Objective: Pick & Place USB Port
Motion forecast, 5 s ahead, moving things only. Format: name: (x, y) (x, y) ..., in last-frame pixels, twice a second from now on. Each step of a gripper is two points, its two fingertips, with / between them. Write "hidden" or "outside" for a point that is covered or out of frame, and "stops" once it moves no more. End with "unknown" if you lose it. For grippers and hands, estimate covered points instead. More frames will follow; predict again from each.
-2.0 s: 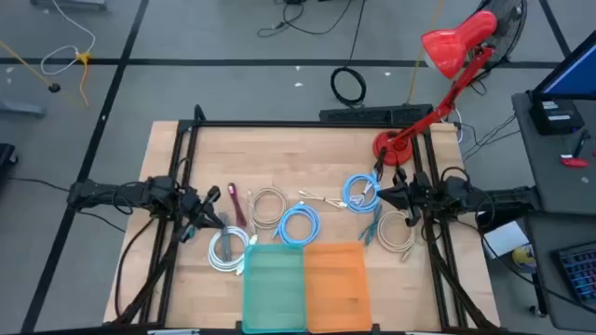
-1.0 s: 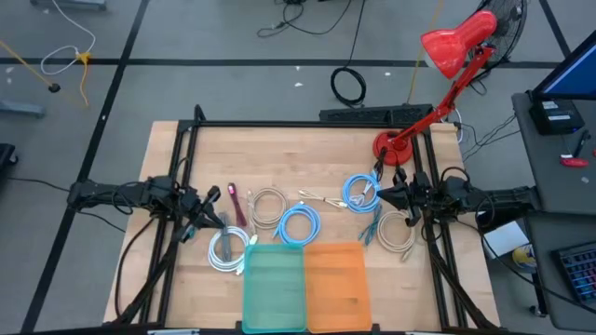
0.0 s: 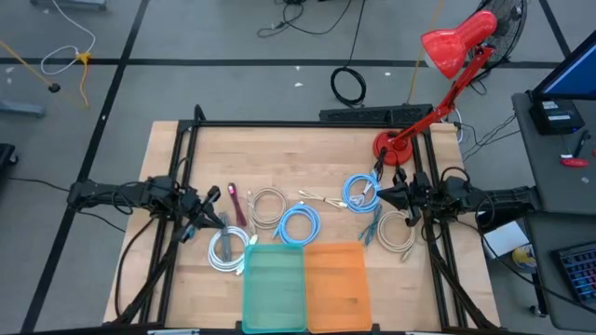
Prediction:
robot's left gripper: (225, 226)/(224, 228) (225, 227)/(224, 228) (225, 226)/(224, 228) (225, 226)/(224, 228) (225, 226)/(224, 228) (225, 227)/(224, 228) (225, 226)/(224, 228) (225, 226)/(224, 228) (223, 225)/(222, 226) (220, 204)/(219, 205) (193, 168)/(193, 170)

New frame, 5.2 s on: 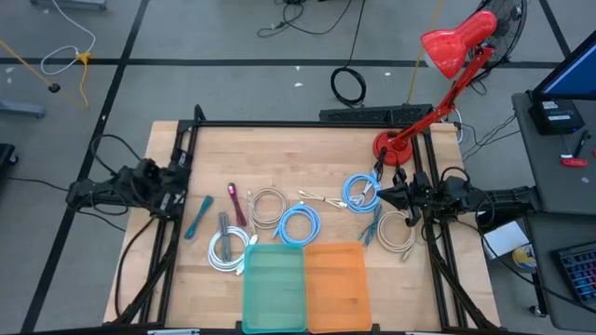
robot's left gripper: (189, 169)/(188, 171) (196, 180)/(195, 182) (204, 173)/(204, 175) (206, 173)/(206, 174) (209, 170)/(208, 171) stops
robot's right gripper: (376, 196)/(376, 196) (376, 196)/(376, 196) (386, 176)/(386, 176) (421, 149)/(421, 149) (371, 158)/(378, 150) (361, 162)/(369, 154) (367, 185)/(377, 182) (359, 193)/(369, 189) (358, 192)/(367, 188) (359, 194)/(368, 191) (361, 191)/(362, 190)

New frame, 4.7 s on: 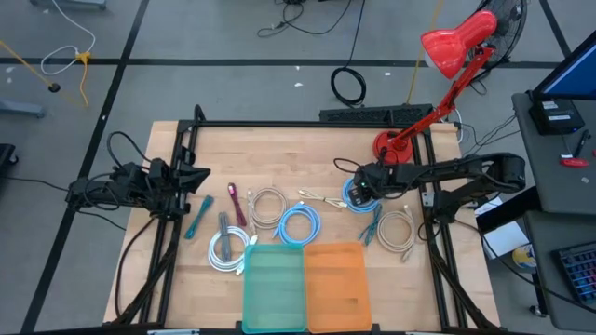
small white USB cable: hidden hidden hidden hidden hidden (346, 233) (343, 258) (329, 279) (300, 269) (283, 264) (283, 269)
coiled blue cable: (362, 193) (361, 194) (355, 192) (350, 192) stops
robot's left gripper: (211, 170)/(211, 171) (212, 169)/(212, 171) (213, 167)/(213, 168) (213, 167)/(214, 169) (215, 165)/(215, 167) (215, 164)/(215, 166) (216, 162)/(216, 164) (216, 163)/(217, 164) (216, 162)/(217, 164) (216, 158)/(216, 159) (222, 164)/(222, 166)
robot's right gripper: (360, 193)/(367, 190) (360, 190)/(361, 190) (352, 186)/(353, 186) (344, 185)/(344, 185) (340, 200)/(341, 199) (340, 230)/(340, 229) (338, 255)/(338, 254) (323, 279)/(323, 278) (291, 266)/(291, 265) (281, 262)/(281, 261) (281, 263)/(281, 262)

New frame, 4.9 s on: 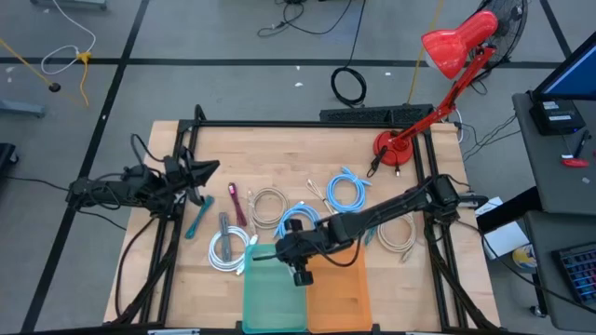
small white USB cable: (284, 266) (278, 281) (273, 290) (277, 313) (277, 313) (279, 313) stops
robot's left gripper: (220, 162)/(220, 163) (230, 185)/(230, 187) (235, 209)/(235, 210) (237, 212)/(237, 213) (237, 212)/(237, 213) (237, 214)/(236, 215) (236, 214)/(236, 215) (235, 217)/(235, 218) (221, 231)/(220, 232) stops
robot's right gripper: (281, 261)/(281, 260) (275, 277)/(274, 276) (270, 289)/(270, 288) (278, 311)/(278, 311) (278, 310)/(278, 310) (281, 315)/(280, 313) (281, 317)/(278, 309) (268, 325)/(265, 316) outside outside (312, 306)/(313, 296)

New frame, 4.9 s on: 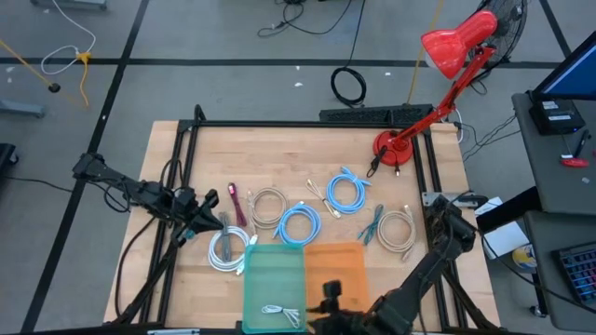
robot's left gripper: (223, 227)/(222, 228) (224, 227)/(223, 229) (225, 228)/(224, 229) (228, 230)/(227, 231) (232, 227)/(232, 229) stops
robot's right gripper: (310, 320)/(310, 310) (332, 258)/(338, 251) (358, 201)/(365, 196) (356, 203)/(360, 198) (376, 212)/(380, 210) (394, 220)/(395, 219) (405, 222)/(405, 222) (406, 224)/(406, 224) (395, 222)/(395, 222) (388, 216)/(388, 216) (393, 205)/(394, 202)

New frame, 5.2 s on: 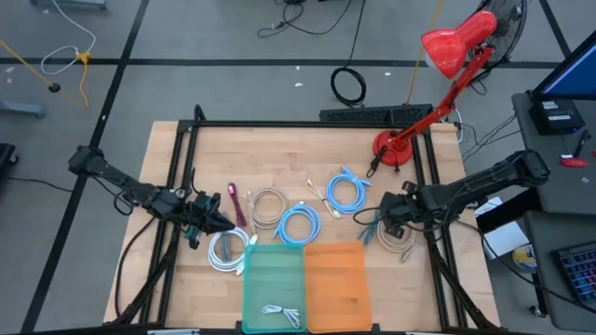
coiled beige cable: (397, 232) (397, 232) (397, 236) (382, 236) (383, 232) (374, 218) (349, 199) (309, 210) (290, 221) stops
bundled teal cable: (372, 226) (372, 226) (372, 226) (365, 220) (364, 219) (363, 217) stops
robot's left gripper: (235, 227)/(234, 228) (235, 226)/(234, 228) (235, 226)/(234, 228) (235, 225)/(235, 226) (236, 223)/(235, 225) (237, 223)/(237, 224) (239, 218)/(239, 219) (235, 224)/(235, 225) (221, 258)/(220, 260) (271, 251)/(271, 253) (249, 236)/(249, 236)
robot's right gripper: (392, 211)/(394, 206) (389, 219)/(392, 209) (392, 227)/(395, 217) (394, 227)/(395, 225) (396, 224)/(397, 224) (391, 207)/(391, 207) (365, 181)/(366, 180) (308, 195)/(309, 194) (298, 204)/(299, 203) (302, 203)/(303, 202) (303, 199)/(304, 198)

